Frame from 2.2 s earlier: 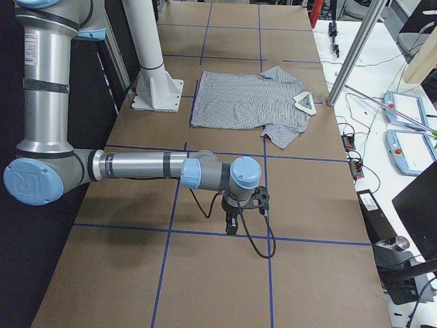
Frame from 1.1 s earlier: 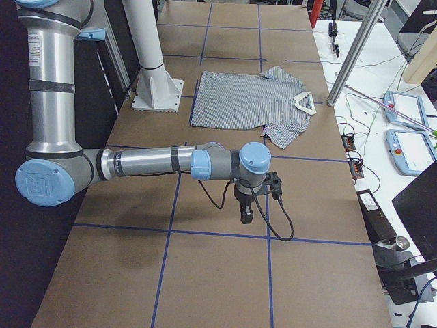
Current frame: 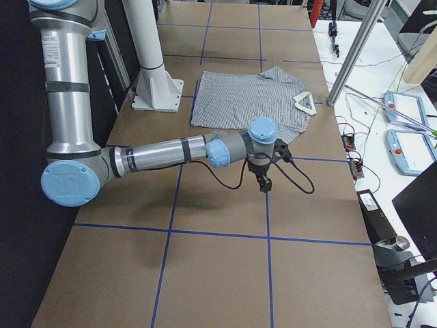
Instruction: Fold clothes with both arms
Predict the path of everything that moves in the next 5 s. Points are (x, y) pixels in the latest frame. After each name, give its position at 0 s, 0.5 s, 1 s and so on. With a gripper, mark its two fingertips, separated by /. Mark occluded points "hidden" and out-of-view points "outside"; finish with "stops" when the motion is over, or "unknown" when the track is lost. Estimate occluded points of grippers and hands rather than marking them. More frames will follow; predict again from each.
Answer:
robot's left gripper: outside outside (265, 17)/(261, 19) (267, 28)/(264, 30) stops
robot's right gripper: (253, 167)/(263, 185) (268, 139)/(273, 156) (278, 135)/(279, 149) (281, 137)/(281, 149) (283, 140)/(282, 150) (282, 144)/(282, 150) (282, 148)/(282, 148) (284, 132)/(284, 132) (283, 108)/(283, 108) (289, 109)/(289, 109) (293, 110)/(291, 117)

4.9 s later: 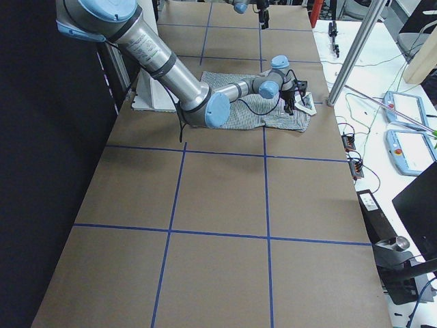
robot's left gripper: (266, 30)/(263, 31) (269, 28)/(267, 30) (273, 26)/(271, 29) (276, 42)/(275, 45) (274, 59)/(275, 63) (276, 62)/(278, 67) (276, 64)/(277, 69) (277, 68)/(277, 69) (279, 68)/(279, 68) (281, 72)/(281, 72) (281, 81)/(281, 81)
robot's right gripper: (292, 110)/(291, 115) (290, 102)/(288, 116) (293, 99)/(292, 113) (301, 111)/(302, 126) (307, 127)/(310, 143) (306, 128)/(309, 144) stops

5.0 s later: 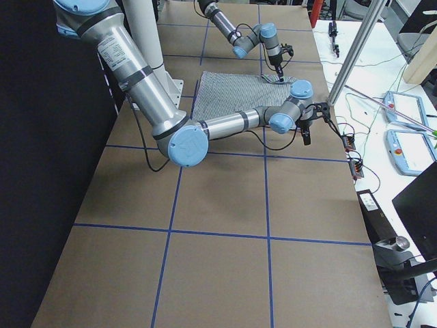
robot's left gripper: (281, 81)/(281, 82) (281, 79)/(282, 80) (269, 70)/(271, 73) (261, 68)/(260, 69) (254, 68)/(252, 67) (252, 69)/(249, 68) (252, 68)/(250, 68) (252, 67)/(249, 66) (251, 66)/(249, 66) (247, 66)/(245, 65) (232, 67)/(231, 67)
robot's right gripper: (303, 129)/(307, 144) (295, 118)/(296, 134) (262, 104)/(259, 119) (234, 113)/(226, 127) (218, 121)/(206, 132) (208, 122)/(197, 132) (199, 120)/(189, 129) (196, 121)/(188, 129) (194, 126)/(194, 126) (196, 121)/(196, 121) (197, 118)/(196, 118)

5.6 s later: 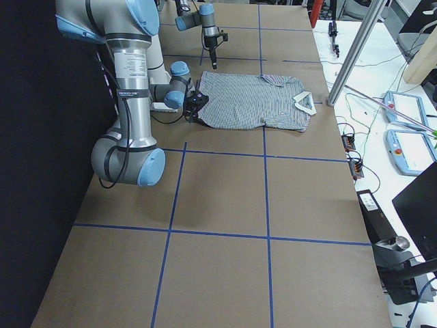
striped polo shirt: (251, 101) (251, 101) (251, 101) (251, 101) (250, 101) (246, 100) (243, 98) (252, 99) (261, 100) (266, 101) (268, 102)
robot's left gripper: (203, 70)/(204, 73) (198, 72)/(200, 76) (200, 72)/(202, 76) (201, 72)/(203, 76) (206, 72)/(206, 72) (201, 66)/(201, 66) (191, 61)/(191, 62) (214, 62)/(214, 62) (256, 65)/(256, 65) (274, 65)/(274, 65) (277, 67)/(277, 67)
robot's right gripper: (196, 119)/(196, 119) (196, 119)/(196, 119) (197, 119)/(196, 119) (197, 119)/(197, 119) (198, 119)/(197, 119) (194, 114)/(193, 114) (184, 110)/(184, 110) (213, 109)/(213, 109) (254, 115)/(254, 115) (282, 121)/(282, 121) (286, 125)/(285, 125)

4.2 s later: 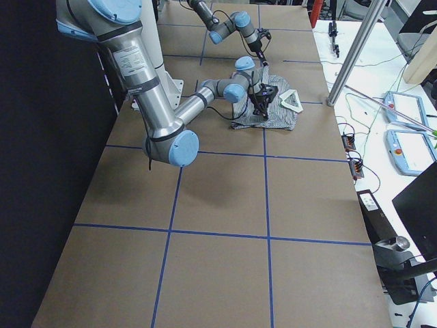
robot's left gripper: (265, 66)/(265, 66) (275, 65)/(275, 65) (278, 68)/(278, 68) (278, 69)/(279, 70) (278, 70)/(279, 70) (279, 68)/(280, 70) (277, 65)/(279, 66) stops
robot's right gripper: (267, 118)/(267, 118) (284, 122)/(284, 122) (286, 126)/(285, 126) (285, 127)/(285, 128) (286, 123)/(285, 125) (287, 116)/(285, 120) (273, 108)/(269, 115) (251, 111)/(246, 119) (248, 115)/(243, 123) (248, 119)/(243, 126) (245, 122)/(244, 125)

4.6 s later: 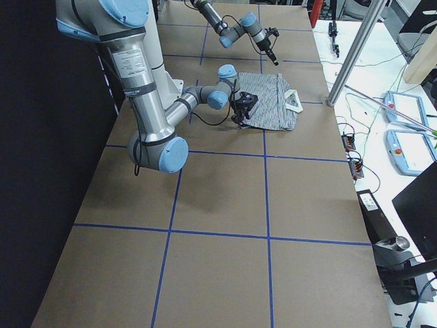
striped polo shirt: (269, 102) (258, 105) (247, 108) (236, 110) (227, 112) (218, 113) (211, 114) (211, 114) (211, 114) (211, 114) (217, 111)
robot's left gripper: (275, 64)/(277, 66) (275, 64)/(277, 66) (275, 64)/(277, 66) (276, 64)/(277, 65) (265, 65)/(266, 66) (242, 72)/(244, 72) (228, 78)/(232, 79) (222, 78)/(226, 81) (220, 79)/(223, 83) (221, 80)/(223, 83) (228, 78)/(228, 79)
robot's right gripper: (248, 119)/(243, 126) (245, 123)/(244, 124) (230, 121)/(230, 122) (188, 108)/(188, 108) (169, 100)/(166, 104) (204, 90)/(194, 103) (229, 89)/(221, 104) (234, 90)/(226, 105) stops

